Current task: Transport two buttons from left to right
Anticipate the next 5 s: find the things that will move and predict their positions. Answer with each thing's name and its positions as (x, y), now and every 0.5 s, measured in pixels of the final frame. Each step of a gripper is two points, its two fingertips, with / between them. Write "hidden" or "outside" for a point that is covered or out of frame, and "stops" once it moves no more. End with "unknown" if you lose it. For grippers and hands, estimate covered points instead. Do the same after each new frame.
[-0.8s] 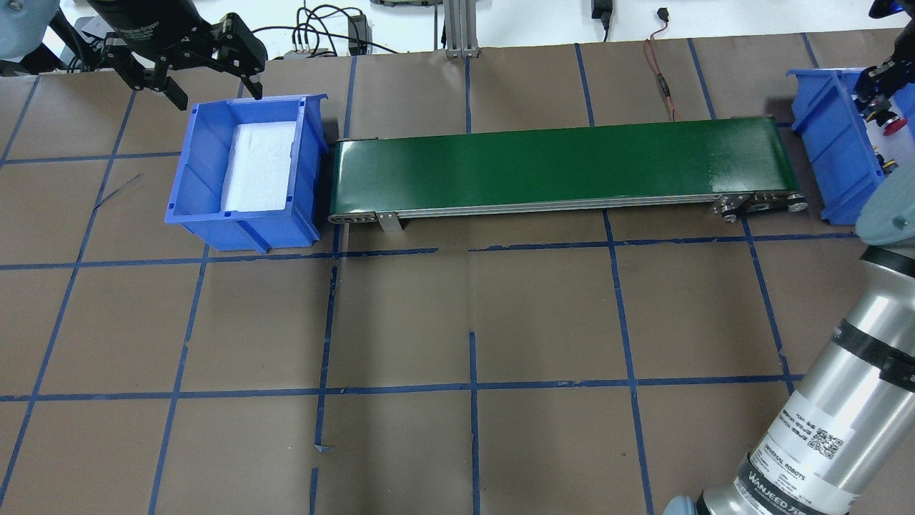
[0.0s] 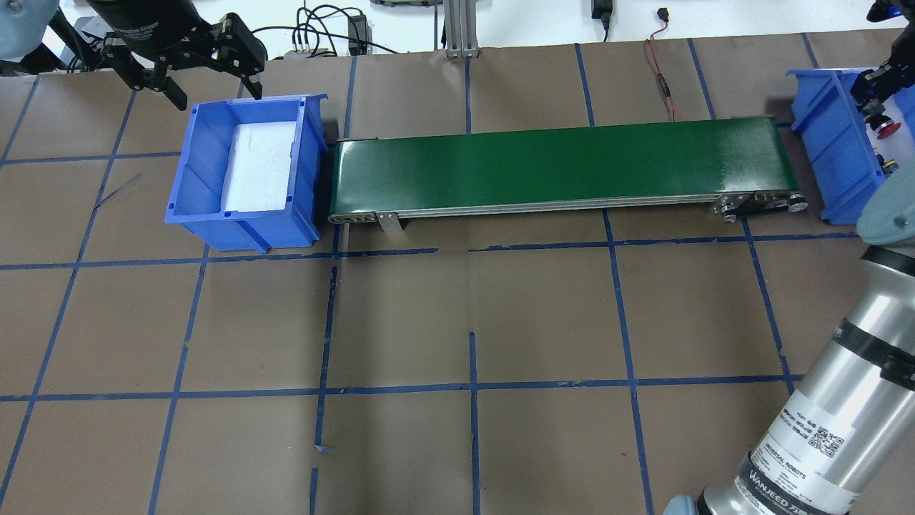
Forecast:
robot's right gripper: (858, 107)/(879, 101) (860, 105)/(881, 98) (893, 73)/outside (844, 31)/(869, 20) (728, 24)/(759, 14) (647, 57)/(705, 47) (634, 97)/(703, 90) (631, 129)/(705, 125) (639, 141)/(714, 136) stops

